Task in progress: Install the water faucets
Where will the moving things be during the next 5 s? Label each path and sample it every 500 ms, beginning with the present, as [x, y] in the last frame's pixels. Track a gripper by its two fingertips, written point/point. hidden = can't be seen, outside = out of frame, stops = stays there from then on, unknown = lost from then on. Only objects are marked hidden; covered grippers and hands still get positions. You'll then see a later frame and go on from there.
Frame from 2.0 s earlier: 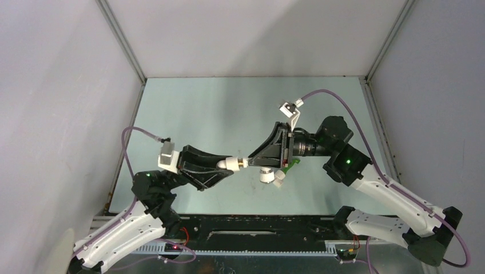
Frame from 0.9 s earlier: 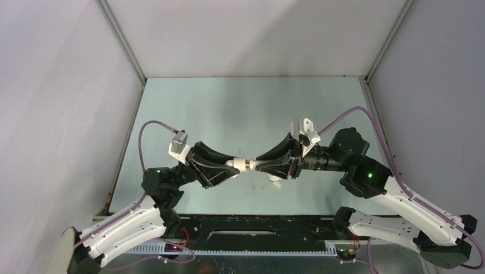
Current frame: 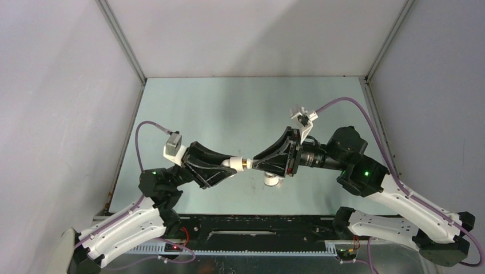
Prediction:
white elbow pipe fitting: [233, 164] [233, 166] [234, 169] [233, 167] [232, 165] [233, 160] [233, 158] [233, 156] stops
white faucet with brass thread: [267, 169] [268, 172] [270, 175] [275, 172] [282, 169] [287, 165] [276, 160] [267, 156] stops
robot's left gripper: [239, 161]/[237, 167] [239, 162]/[238, 169] [241, 166]/[240, 174] [244, 166]/[243, 174] [239, 162]/[238, 169] [239, 153]/[238, 156] stops
robot's right gripper: [250, 164]/[250, 160] [250, 164]/[251, 163] [253, 166]/[252, 167] [256, 165]/[255, 166] [268, 163]/[269, 161] [275, 158]/[275, 152] [256, 150]/[256, 144] [254, 153]/[254, 147] [251, 150]/[252, 145] stops

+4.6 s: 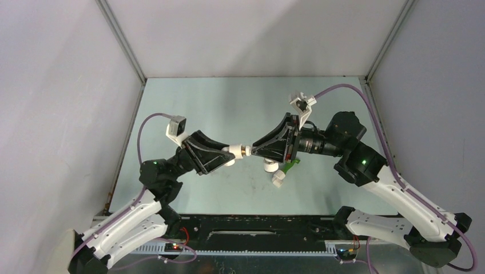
white elbow pipe fitting: [232, 154] [232, 153] [232, 153] [232, 156] [233, 159] [234, 161] [236, 163] [236, 162] [237, 161] [237, 157] [235, 151]
white faucet with brass thread: [268, 156] [268, 156] [268, 157] [268, 161] [269, 164] [270, 166] [271, 165] [271, 164] [271, 163] [270, 160] [269, 157]
robot's left gripper: [238, 150]/[235, 153] [238, 150]/[235, 154] [238, 149]/[236, 154] [238, 150]/[236, 155] [239, 157]/[238, 163] [240, 159]/[239, 167] [242, 160]/[242, 169] [243, 159]/[243, 168] [242, 156]/[243, 163] [242, 152]/[243, 157] [241, 146]/[241, 148]
robot's right gripper: [251, 149]/[252, 145] [252, 148]/[252, 145] [252, 146]/[252, 145] [251, 148]/[251, 148] [252, 154]/[251, 156] [251, 156]/[251, 158] [253, 157]/[252, 159] [254, 156]/[253, 158] [253, 154]/[253, 156] [253, 151]/[252, 153] [252, 148]/[252, 149]

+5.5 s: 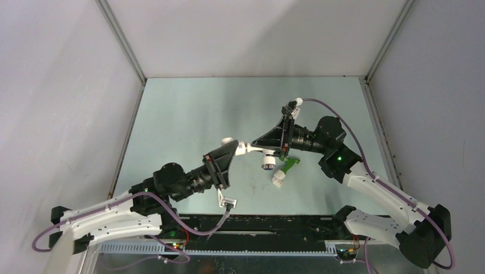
white elbow pipe fitting: [233, 147] [261, 212] [276, 262] hidden hidden hidden hidden hidden hidden hidden hidden
white faucet with brass thread: [266, 154] [268, 167] [278, 173] [296, 179] [303, 179] [306, 178] [314, 175] [323, 173] [326, 172] [336, 158] [338, 150]
robot's left gripper: [239, 142]/[237, 144] [245, 142]/[238, 149] [232, 142]/[239, 164] [236, 168]/[254, 183] [233, 173]/[252, 177] [242, 185]/[259, 189] [277, 220]/[289, 238] [298, 273]/outside outside outside outside
robot's right gripper: [251, 145]/[251, 147] [250, 163]/[250, 165] [264, 163]/[265, 164] [283, 170]/[286, 170] [293, 169]/[295, 170] [296, 169]/[298, 170] [305, 169]/[307, 170] [319, 163]/[322, 165] [323, 162]/[326, 164] [335, 147]/[337, 149] [338, 138]/[341, 140]

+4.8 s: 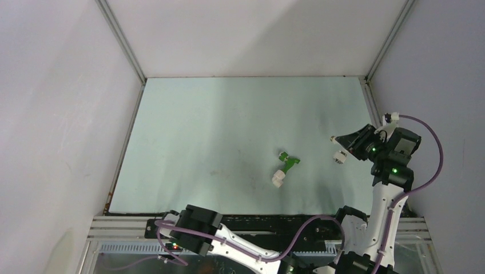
white elbow pipe fitting: hidden [276, 230] hidden hidden [243, 175] [242, 175] [241, 175] [240, 175] [240, 173] stops
white faucet with brass thread: [339, 150] [334, 151] [307, 167] [287, 171] [270, 175] [268, 175] [267, 176] [265, 176] [264, 174] [262, 172] [259, 171]
robot's left gripper: outside [281, 222]/[283, 225] [256, 177]/[258, 181] [244, 169]/[246, 173] [248, 174]/[249, 178] [246, 172]/[248, 176] [245, 172]/[246, 176] [246, 174]/[247, 178] [246, 170]/[247, 174] [245, 168]/[246, 172] [242, 166]/[244, 170]
robot's right gripper: [338, 138]/[341, 140] [330, 140]/[333, 142] [298, 158]/[300, 158] [278, 168]/[279, 166] [255, 169]/[257, 165] [252, 169]/[254, 166] [250, 171]/[252, 167] [249, 171]/[251, 167] [249, 168]/[252, 165] [249, 164]/[252, 163] [247, 164]/[250, 164]

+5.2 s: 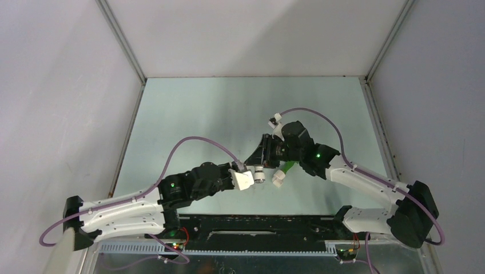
white elbow pipe fitting: [239, 170] [238, 169] [238, 168] [242, 171] [242, 174] [242, 172] [242, 171] hidden hidden [241, 181] [241, 181]
white faucet with brass thread: [258, 170] [258, 170] [260, 168] [262, 170] [265, 177] [265, 173] [263, 170] [260, 168] [260, 172] [263, 179] [263, 179]
robot's left gripper: [240, 166]/[242, 170] [238, 167]/[239, 171] [241, 165]/[242, 169] [244, 167]/[245, 171] [248, 174]/[249, 178] [250, 168]/[251, 173] [246, 165]/[248, 169] [243, 165]/[245, 169] [242, 168]/[243, 172] [247, 178]/[248, 182] [246, 177]/[247, 182]
robot's right gripper: [245, 163]/[248, 164] [243, 164]/[246, 165] [243, 162]/[249, 165] [247, 164]/[251, 165] [249, 173]/[253, 170] [251, 169]/[254, 165] [247, 164]/[251, 162] [245, 163]/[249, 163] [243, 167]/[247, 165] [248, 178]/[250, 173] [246, 177]/[249, 172]

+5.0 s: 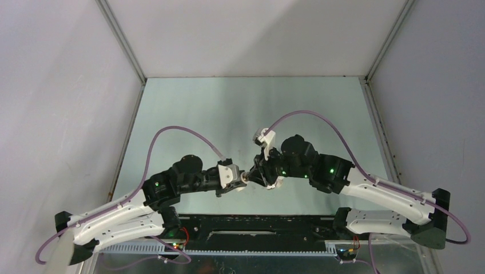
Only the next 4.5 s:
white elbow pipe fitting: [241, 181] [238, 174] [236, 167] [237, 167] [239, 167] [245, 168] [256, 146] [230, 126] [221, 120] [221, 121]
white faucet with brass thread: [263, 179] [260, 173] [256, 168] [258, 168] [260, 168] [263, 167] [266, 134] [276, 131] [294, 133] [296, 140]
robot's left gripper: [246, 177]/[247, 181] [242, 174]/[243, 178] [241, 165]/[242, 169] [237, 158]/[239, 162] [241, 164]/[243, 168] [245, 165]/[246, 170] [228, 120]/[228, 120] [228, 107]/[238, 117] [217, 99]/[234, 98] [216, 119]/[230, 116]
robot's right gripper: [246, 177]/[249, 172] [243, 172]/[247, 170] [242, 163]/[246, 164] [240, 156]/[243, 158] [244, 163]/[247, 162] [248, 168]/[250, 162] [253, 132]/[255, 125] [261, 127]/[263, 122] [286, 124]/[290, 122] [286, 132]/[290, 131]

